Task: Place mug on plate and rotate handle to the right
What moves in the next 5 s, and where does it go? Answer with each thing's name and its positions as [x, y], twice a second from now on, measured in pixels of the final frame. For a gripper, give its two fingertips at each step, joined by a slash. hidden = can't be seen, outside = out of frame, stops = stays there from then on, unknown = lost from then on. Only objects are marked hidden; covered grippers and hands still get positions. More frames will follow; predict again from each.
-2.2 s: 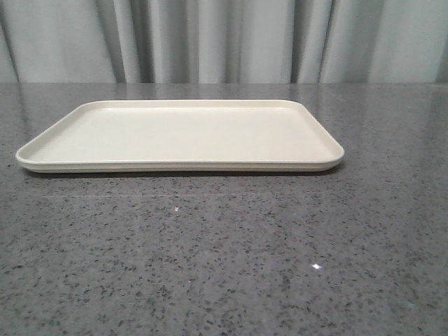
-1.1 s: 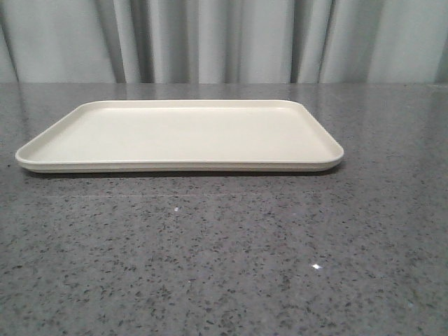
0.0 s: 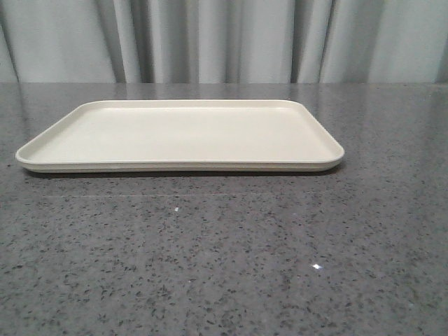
white smiley mug with black handle: hidden hidden hidden hidden hidden hidden [54, 69] [159, 64] [188, 96] [190, 97] [194, 104]
left gripper: outside outside outside outside outside outside outside outside [165, 67]/[156, 64] [167, 69]/[158, 66] [176, 67]/[150, 66]

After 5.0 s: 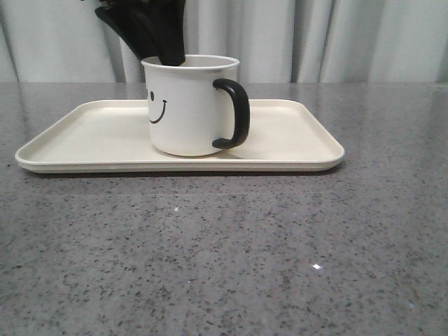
white smiley mug with black handle: [194, 104] [194, 104] [194, 104] [194, 104] [194, 104] [194, 104] [194, 104] [194, 104] [194, 104] [191, 95] [193, 61]
right gripper: outside outside outside outside outside outside outside [218, 30]/[258, 47] [209, 64]/[249, 81] [216, 71]/[233, 79] outside

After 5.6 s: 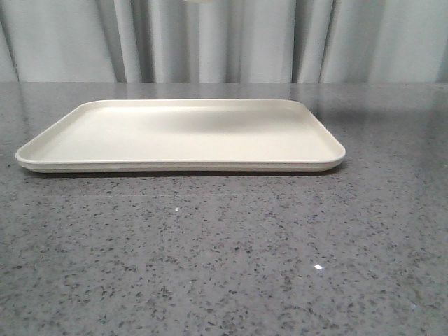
white smiley mug with black handle: [199, 0] [201, 17] [199, 59] [202, 80] [203, 86] [204, 92] [204, 94] [204, 94] [202, 97] stops
right gripper: outside outside [199, 34]/[208, 36] [201, 56]/[209, 57] [202, 61]/[210, 63] [203, 67]/[211, 68] [203, 68]/[211, 70] [202, 69]/[211, 70] [201, 69]/[213, 70] [199, 66]/[215, 64] outside

